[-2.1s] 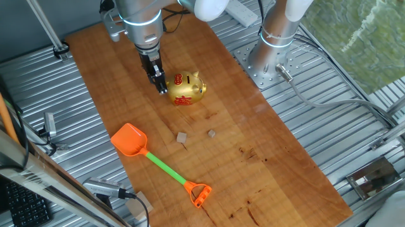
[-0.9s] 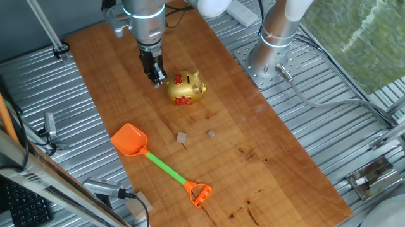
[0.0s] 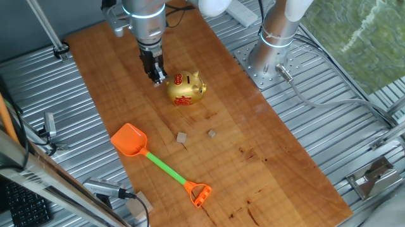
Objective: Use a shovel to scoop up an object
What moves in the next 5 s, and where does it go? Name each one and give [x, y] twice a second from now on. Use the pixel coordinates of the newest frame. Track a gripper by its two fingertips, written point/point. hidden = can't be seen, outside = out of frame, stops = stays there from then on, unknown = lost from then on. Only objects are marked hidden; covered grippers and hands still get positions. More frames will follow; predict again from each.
gripper: [156, 83]/[156, 83] [156, 83]/[156, 83] [157, 82]/[157, 82] [155, 82]/[155, 82] [153, 103]/[153, 103] [163, 122]/[163, 122] [164, 137]/[164, 137] [163, 146]/[163, 146] [160, 153]/[160, 153] [159, 157]/[159, 157] [158, 159]/[158, 159]

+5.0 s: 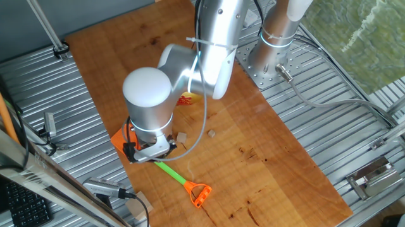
gripper: [158, 159]/[158, 159] [158, 160]/[158, 160] [158, 161]/[158, 161] [162, 159]/[154, 164] stops

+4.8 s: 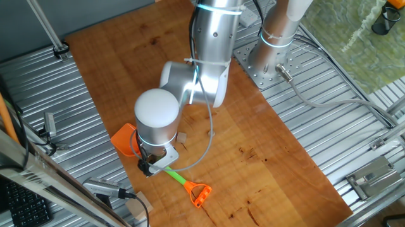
orange and green toy shovel: [159, 163] [160, 166] [159, 165] [160, 159] [161, 156] [162, 153] stops
white marker pen: [385, 18] [385, 18] [385, 18] [385, 18] [385, 18] [385, 18] [385, 18] hidden hidden hidden [399, 39]
gripper: [162, 160]/[153, 166] [159, 162]/[156, 164] [159, 161]/[156, 163] [161, 156]/[157, 157] [162, 153]/[158, 154] [164, 151]/[159, 151] stops

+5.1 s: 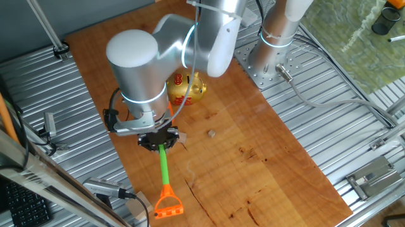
orange and green toy shovel: [163, 152] [172, 163] [181, 174] [186, 178] [189, 180] [189, 183] [189, 187] stops
gripper: [165, 150]/[160, 151] [174, 163]/[169, 163] [183, 170]/[179, 170] [189, 177]/[184, 177] [191, 179]/[186, 179] [189, 185]/[185, 185] [190, 188]/[186, 188] stops

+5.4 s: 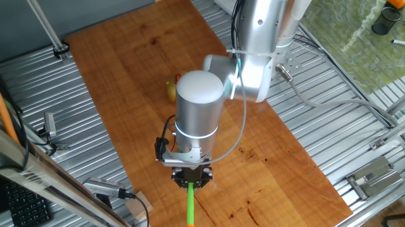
orange and green toy shovel: [190, 189] [191, 188] [190, 190] [191, 191] [193, 195] [191, 197] [190, 197] [188, 197] [185, 195] [184, 192] [184, 191]
gripper: [192, 189]/[188, 189] [192, 188]/[188, 188] [192, 188]/[188, 189] [193, 188]/[189, 189] [195, 191]/[191, 191] [194, 194]/[189, 194] [192, 198]/[187, 198] [190, 199]/[185, 199] [188, 196]/[183, 197] stops

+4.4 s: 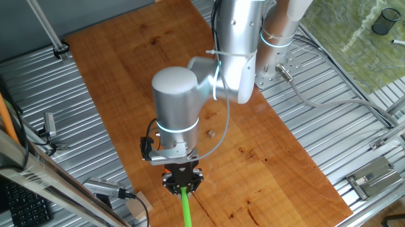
orange and green toy shovel: [184, 192] [184, 191] [184, 190] [184, 188] [185, 186] [185, 185] [185, 184] [185, 182] [186, 179] [187, 177] [187, 175]
gripper: [187, 195]/[182, 196] [186, 195]/[182, 195] [187, 194]/[182, 195] [187, 192]/[183, 192] [188, 190]/[183, 191] [188, 189]/[183, 190] [188, 189]/[184, 189] [188, 186]/[184, 187] [189, 185]/[184, 185] [190, 183]/[185, 184] [190, 181]/[185, 182]

